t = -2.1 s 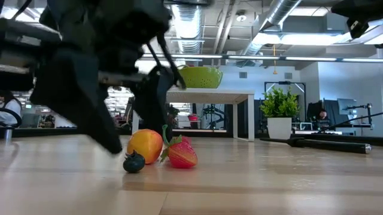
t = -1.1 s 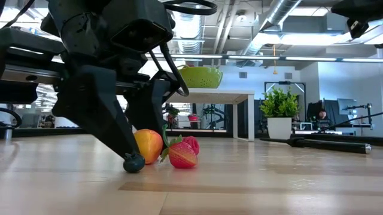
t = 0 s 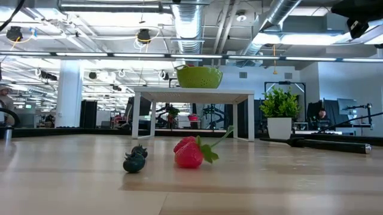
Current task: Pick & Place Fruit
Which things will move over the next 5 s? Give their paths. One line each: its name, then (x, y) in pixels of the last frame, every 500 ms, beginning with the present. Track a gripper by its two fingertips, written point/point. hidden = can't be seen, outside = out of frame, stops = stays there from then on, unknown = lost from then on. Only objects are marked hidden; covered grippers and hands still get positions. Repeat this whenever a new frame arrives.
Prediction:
orange peach: hidden hidden (194, 50) (196, 56) (201, 65) (205, 69) stops
robot's left gripper: outside (199, 6)/(202, 3) (196, 46)/(200, 44) (198, 58)/(201, 57) (196, 58)/(202, 57) (201, 34)/(203, 27) outside (153, 90)/(128, 87) (156, 143)/(133, 146) (159, 156)/(141, 158) (156, 158)/(150, 158)

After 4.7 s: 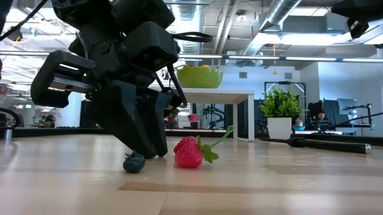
robot's left gripper: (158, 157)/(145, 158) (157, 158)/(149, 159) (157, 158)/(150, 159) (204, 70)/(202, 69) (201, 2)/outside (199, 34)/(200, 33) (203, 53)/(205, 53) (200, 57)/(203, 56) (202, 44)/(206, 41) outside (203, 3)/outside

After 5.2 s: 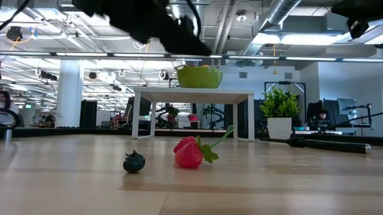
red raspberry: (185, 147) (185, 147) (185, 147) (185, 147) (185, 147) (200, 115) (198, 95) (196, 74) (194, 57) hidden hidden
robot's left gripper: (208, 52)/(188, 37) (203, 122)/(181, 124) (204, 147)/(185, 155) (197, 151)/(188, 154) (197, 151)/(189, 153) (210, 122)/(205, 122) (215, 30)/(216, 28) (196, 35)/(199, 33) (196, 59)/(199, 58) (197, 58)/(201, 57) (200, 41)/(205, 38)

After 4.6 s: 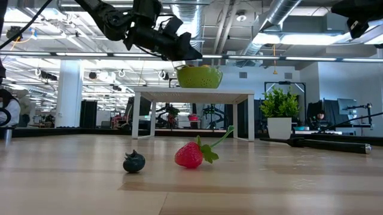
robot's left gripper: (196, 58)/(201, 57) (201, 31)/(206, 27) (209, 1)/outside outside outside (165, 25)/outside (155, 112)/(65, 104) (165, 156)/(91, 162) (156, 155)/(119, 157) (149, 163)/(123, 163) (153, 165)/(127, 166)

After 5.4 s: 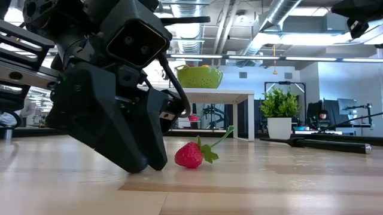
robot's left gripper: (153, 170)/(131, 171) (147, 172)/(134, 172) (187, 73)/(178, 70) outside (212, 23)/(214, 21) (204, 55)/(206, 55) (205, 64)/(207, 64) (205, 52)/(210, 50) outside outside (204, 49)/(172, 16)

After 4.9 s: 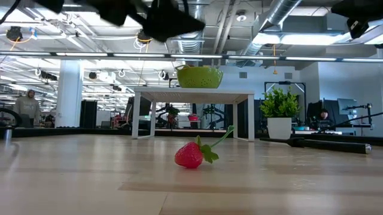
strawberry with green stem: (193, 154) (193, 154) (193, 154) (193, 154) (195, 153) (198, 152) (207, 90) (211, 9) (197, 26) (199, 46) (201, 55)
robot's left gripper: (204, 26)/outside (206, 104)/(186, 93) (205, 132)/(191, 131) (208, 148)/(196, 153) (206, 158)/(199, 163) (205, 159)/(201, 162) (210, 137)/(206, 137) (214, 11)/(217, 6) (197, 24)/(201, 21) (200, 53)/(204, 52) (201, 54)/(205, 52)

